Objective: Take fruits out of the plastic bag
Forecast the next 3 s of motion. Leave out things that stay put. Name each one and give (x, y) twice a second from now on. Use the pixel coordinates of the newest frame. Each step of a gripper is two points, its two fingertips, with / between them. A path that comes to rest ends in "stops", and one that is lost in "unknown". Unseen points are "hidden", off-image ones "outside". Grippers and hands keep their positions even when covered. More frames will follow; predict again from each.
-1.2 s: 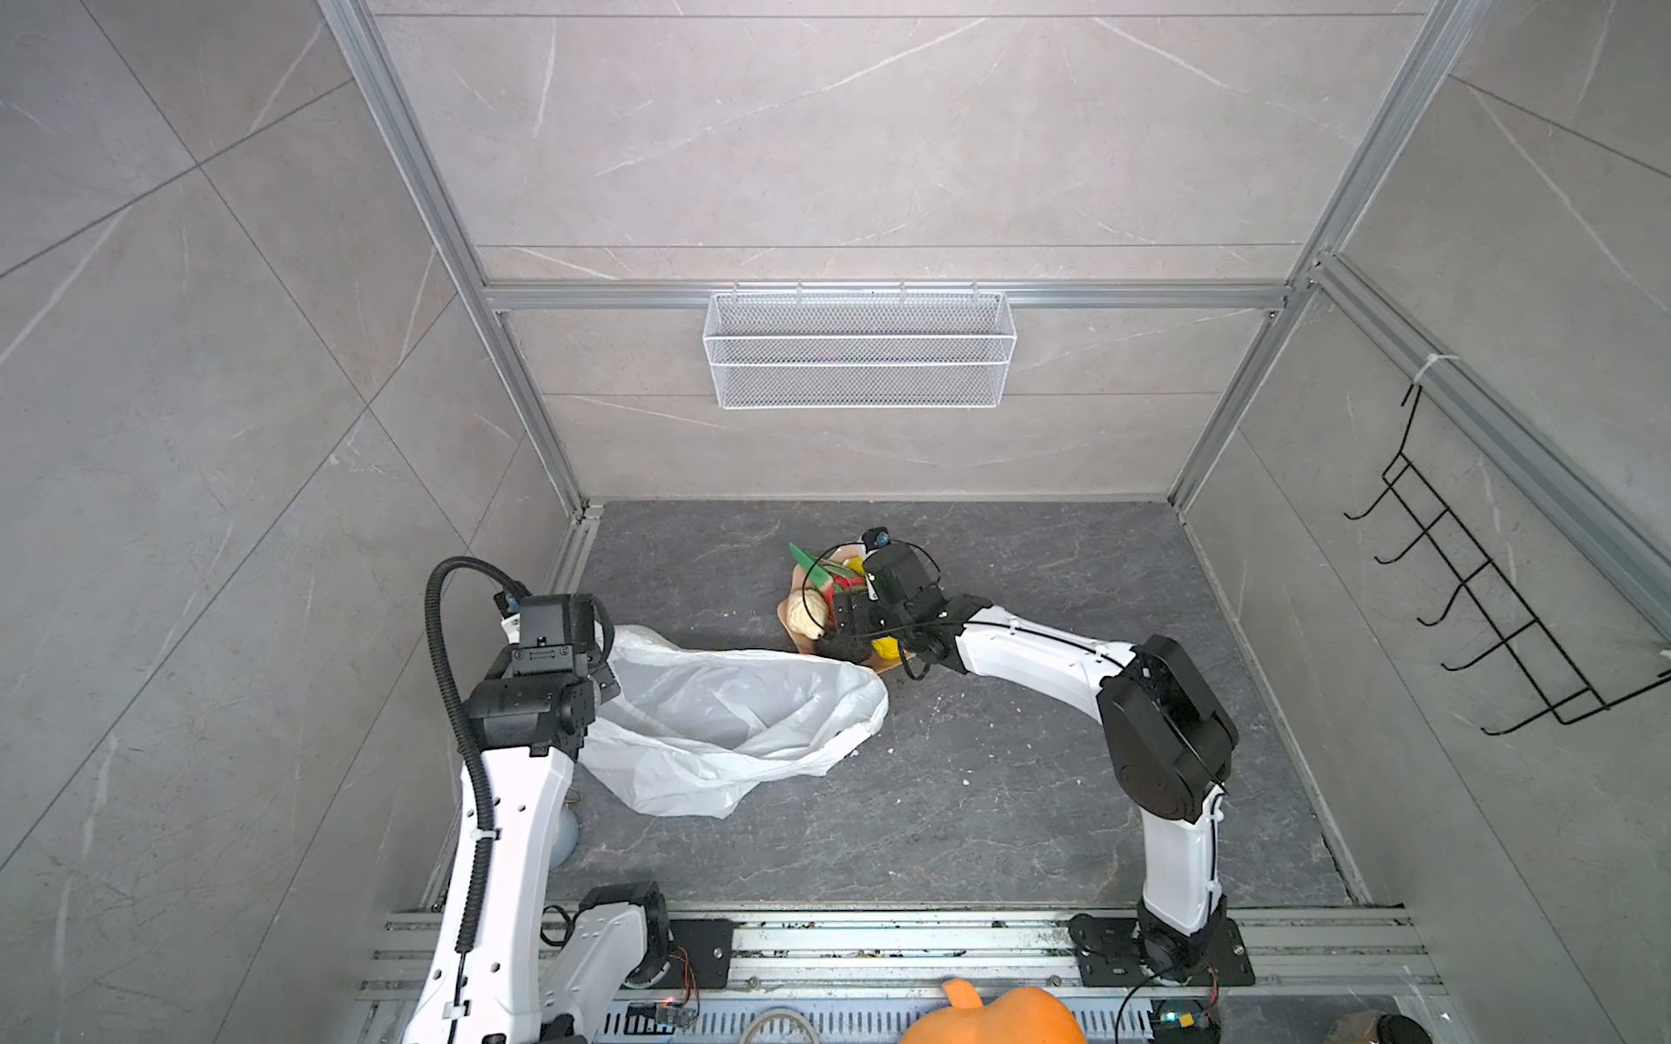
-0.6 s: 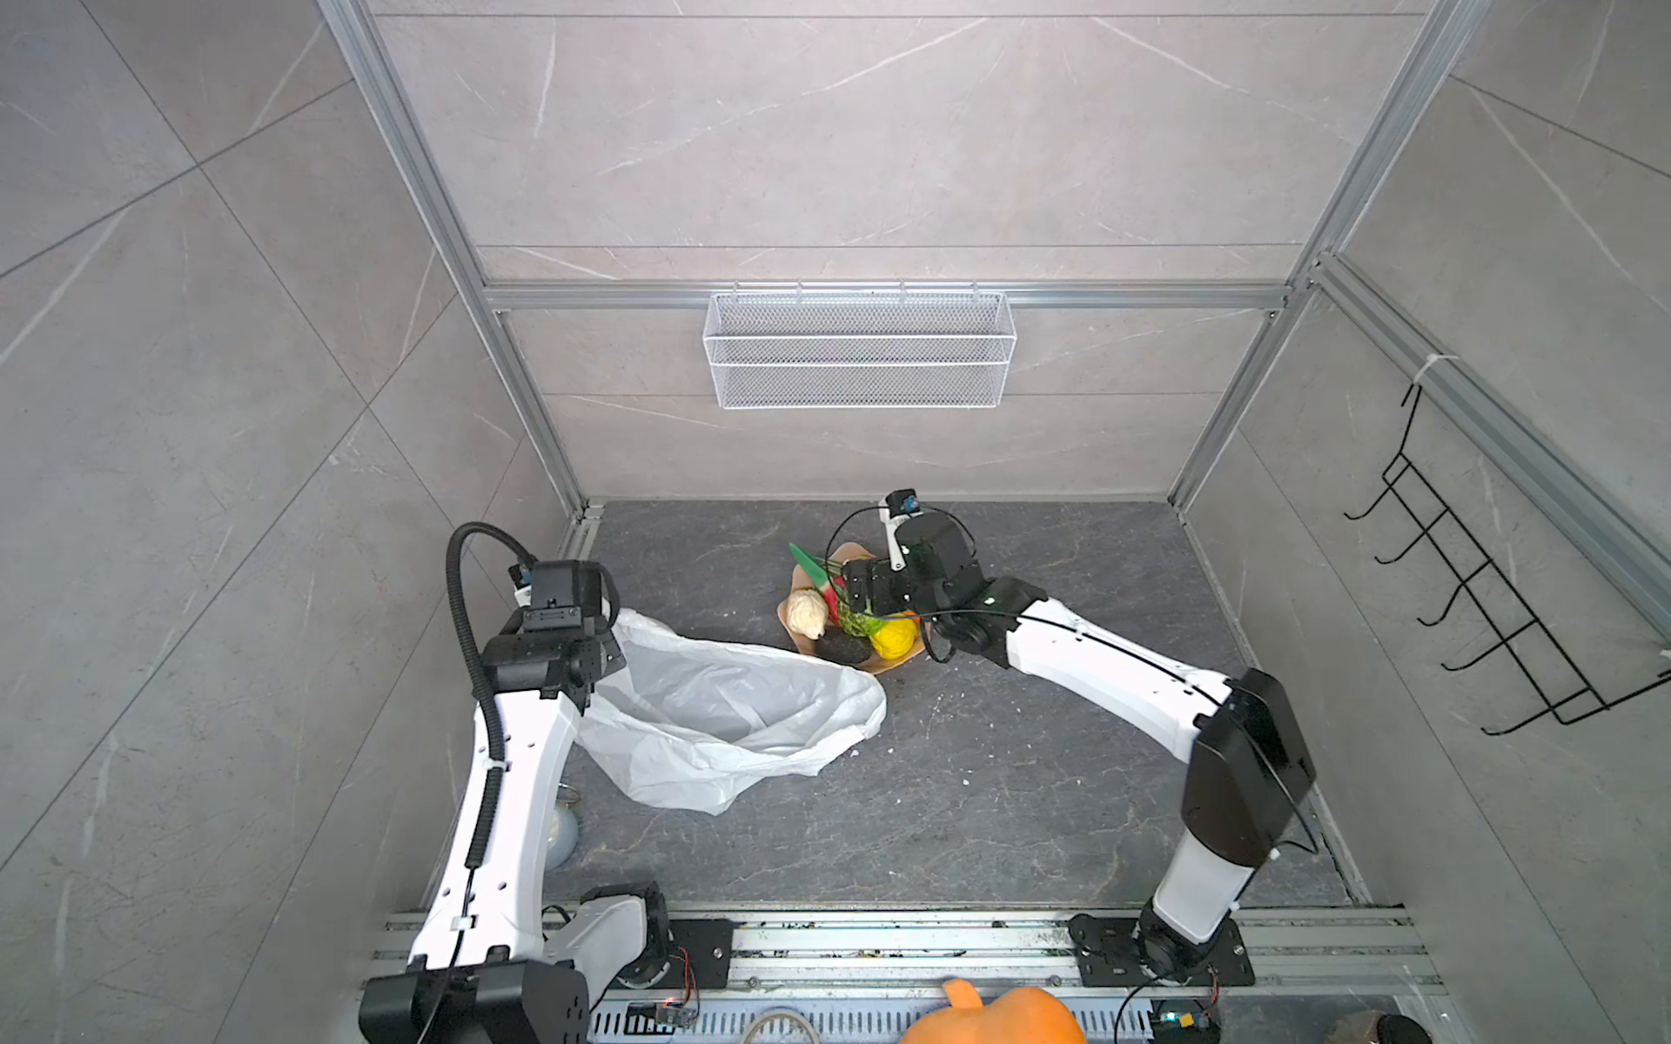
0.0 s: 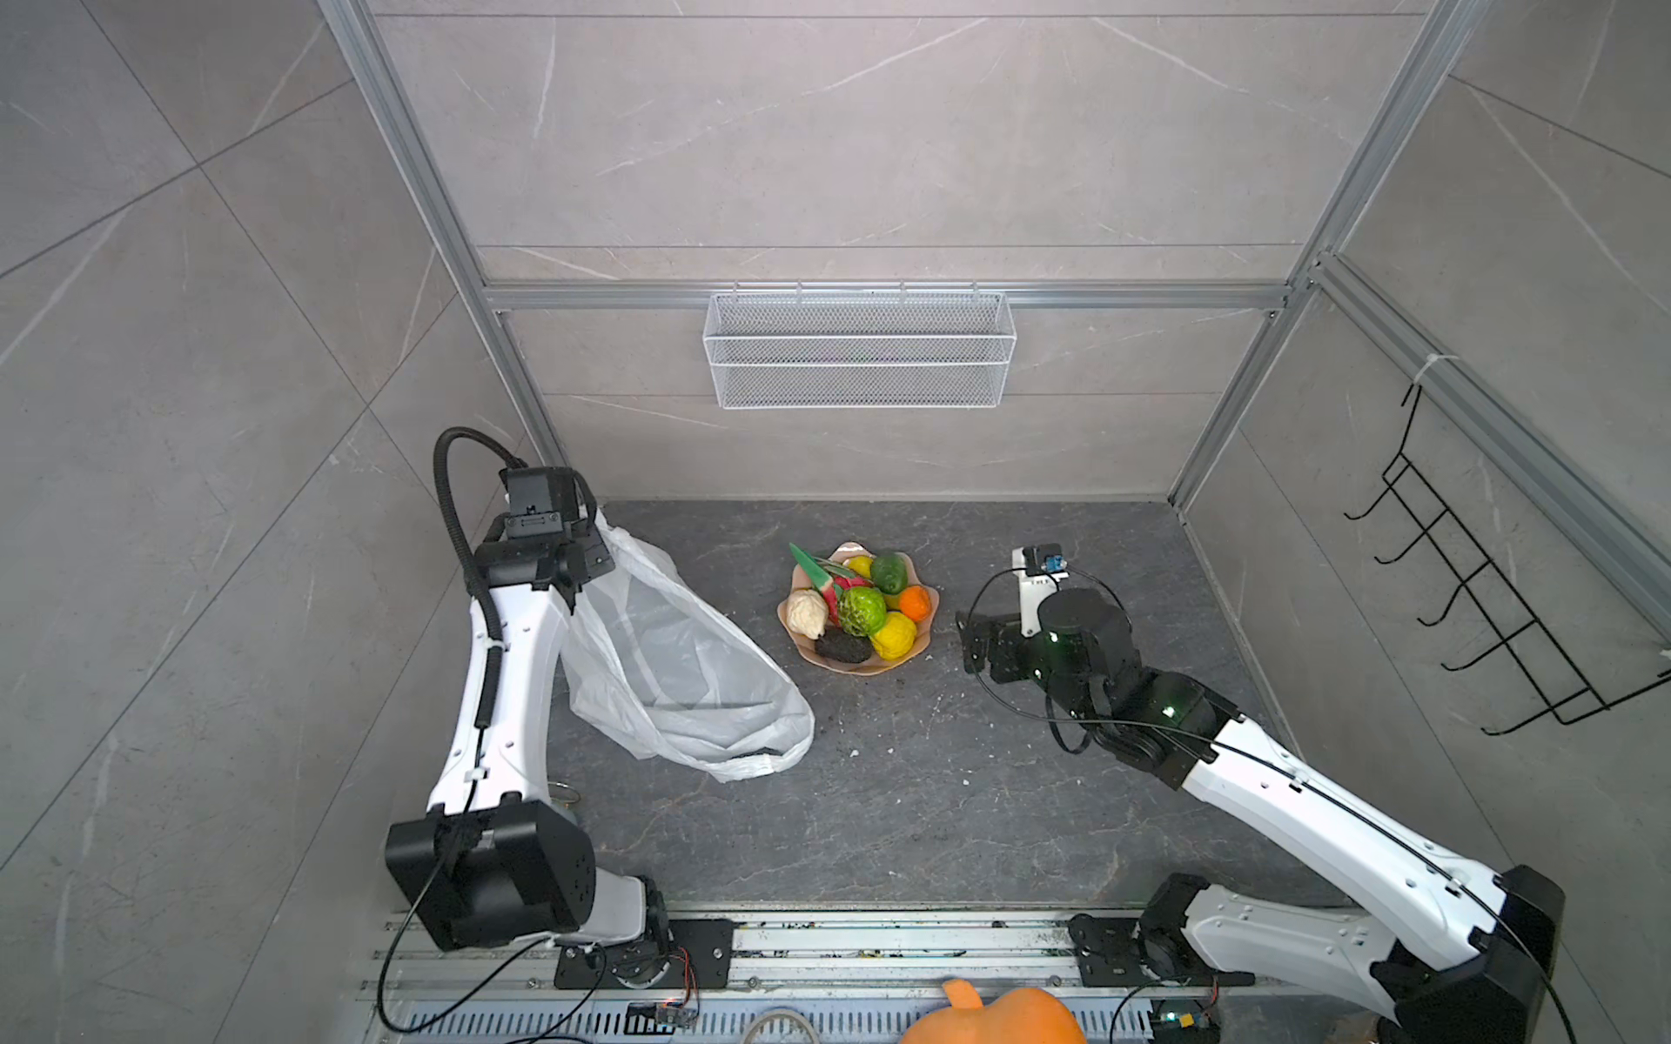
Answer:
white plastic bag: (671, 663) (679, 618) (689, 601) (689, 603) stops
robot's left gripper: (565, 557)/(565, 557) (615, 501)/(615, 501) (589, 500)/(644, 479) (526, 645)/(593, 597) (599, 688)/(663, 661) (625, 665)/(688, 657) (628, 651)/(690, 644)
robot's right gripper: (958, 615)/(1026, 604) (1006, 648)/(1078, 643) (1019, 656)/(1092, 653) (1055, 634)/(1136, 638) (1081, 653)/(1153, 663) (1051, 652)/(1117, 652) (1046, 646)/(1108, 643)

